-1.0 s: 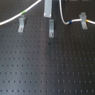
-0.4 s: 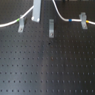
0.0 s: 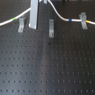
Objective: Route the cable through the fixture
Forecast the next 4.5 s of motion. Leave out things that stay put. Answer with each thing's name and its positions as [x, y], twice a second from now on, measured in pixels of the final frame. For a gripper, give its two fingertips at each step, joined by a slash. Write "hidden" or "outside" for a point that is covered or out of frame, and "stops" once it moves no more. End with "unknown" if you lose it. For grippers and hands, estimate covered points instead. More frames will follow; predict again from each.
white cable with colored bands: [49, 1] [49, 9] [48, 12] [48, 13] [48, 15] [47, 18] [47, 21] [47, 23] [48, 24] [48, 22]
robot gripper: [45, 3]/[45, 1] [45, 11]/[45, 8] [44, 14]/[44, 11] [43, 16]/[43, 13] [42, 18]/[42, 15] [42, 21]/[42, 18] [42, 26]/[42, 22] [44, 28]/[44, 25] [45, 28]/[45, 24] [45, 23]/[46, 20]

